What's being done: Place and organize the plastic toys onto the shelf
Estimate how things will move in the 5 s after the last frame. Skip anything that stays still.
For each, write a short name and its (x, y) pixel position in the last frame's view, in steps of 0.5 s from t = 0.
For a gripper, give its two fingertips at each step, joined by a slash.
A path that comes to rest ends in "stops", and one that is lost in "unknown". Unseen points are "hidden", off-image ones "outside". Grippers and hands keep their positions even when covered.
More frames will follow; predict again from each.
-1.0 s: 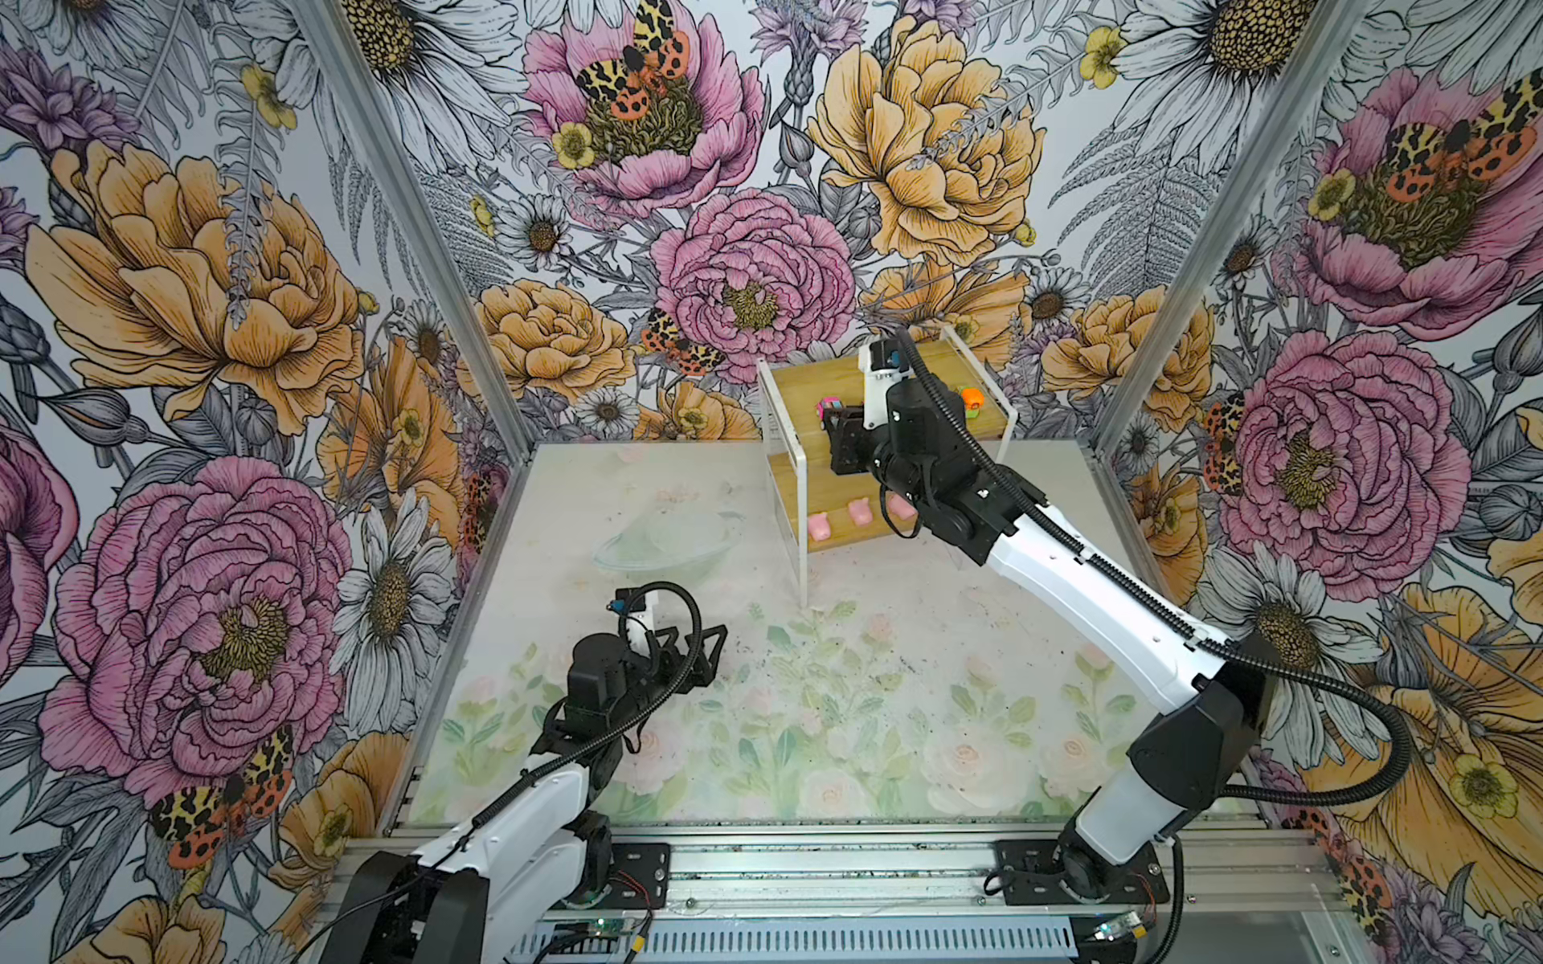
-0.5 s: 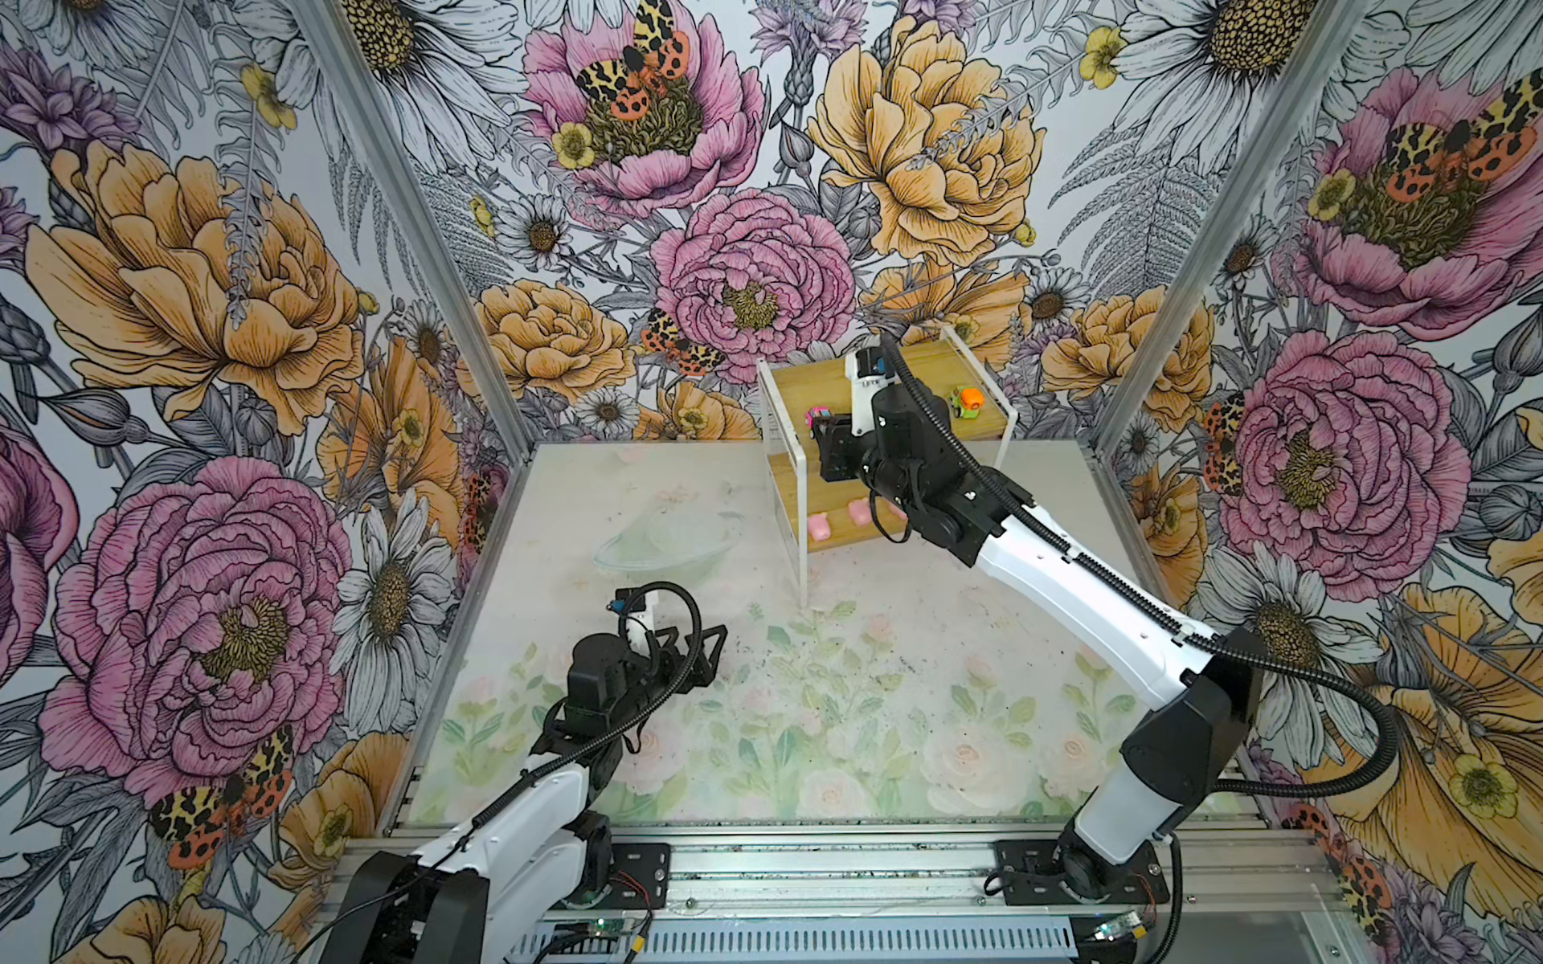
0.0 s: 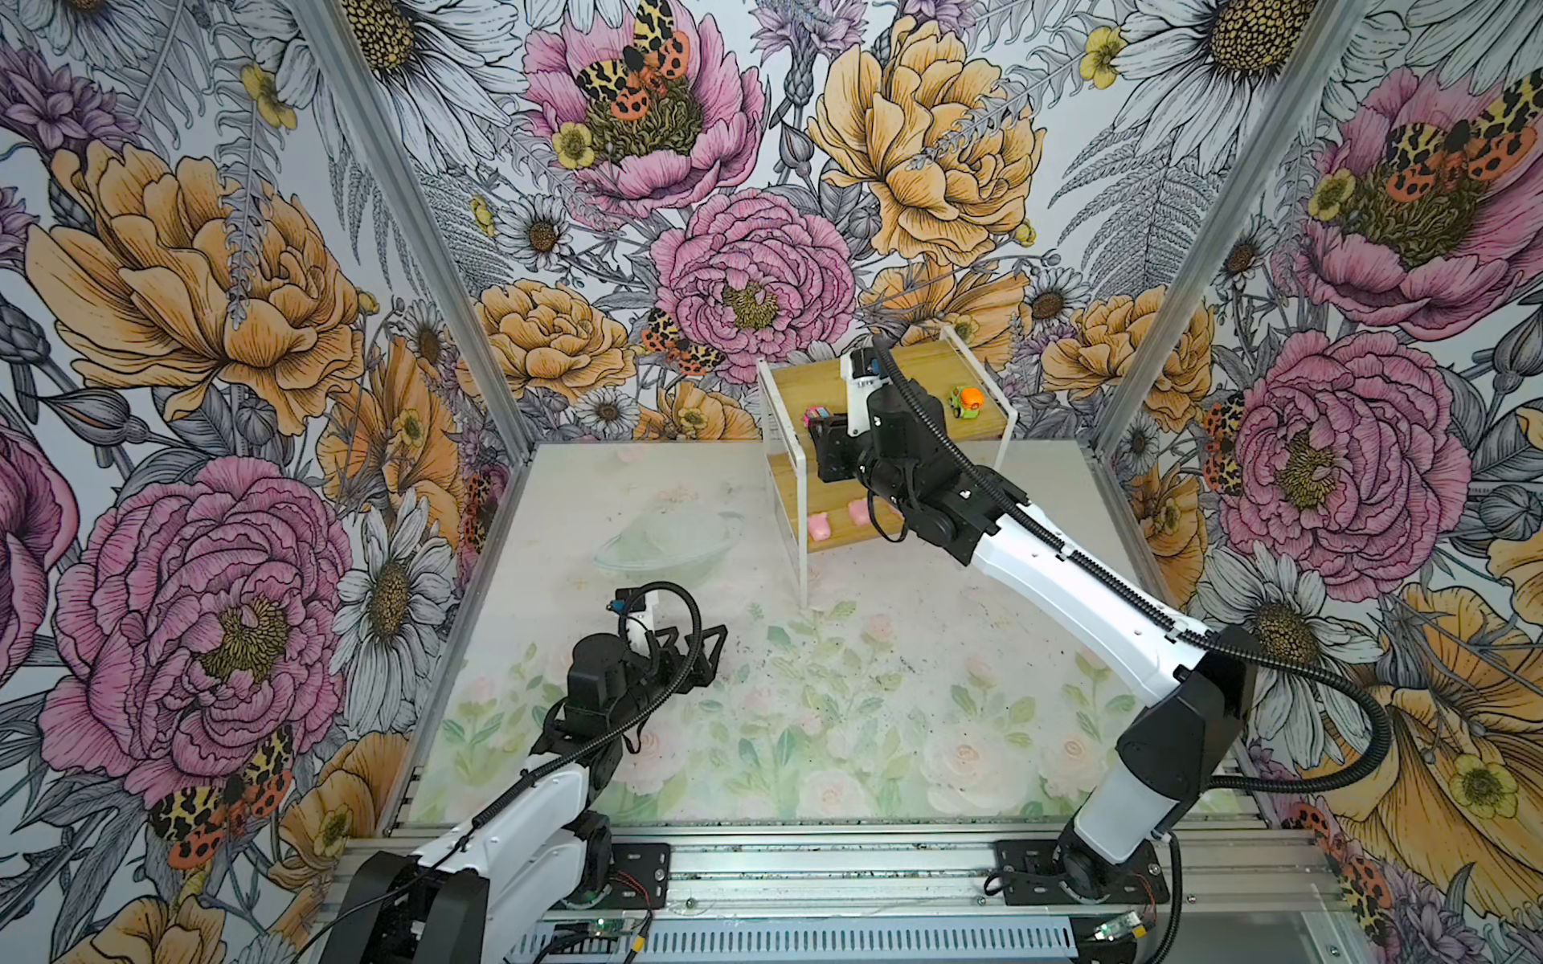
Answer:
left gripper: (678, 629)/(726, 629) (678, 629)/(726, 629) (678, 629)/(726, 629) (678, 629)/(726, 629) (678, 629)/(726, 629) (678, 629)/(726, 629) (652, 585)/(706, 583) (623, 556)/(676, 551) (592, 537)/(641, 533) (593, 541)/(643, 537) (600, 549)/(650, 546)
right gripper: (808, 424)/(832, 419) (807, 424)/(832, 419) (805, 424)/(835, 419) (803, 424)/(838, 417) (805, 422)/(845, 415) (869, 435)/(914, 424) (993, 549)/(1041, 544) (1020, 579)/(1068, 578) (1016, 561)/(1064, 563) (1007, 557)/(1056, 558) (1001, 557)/(1049, 557)

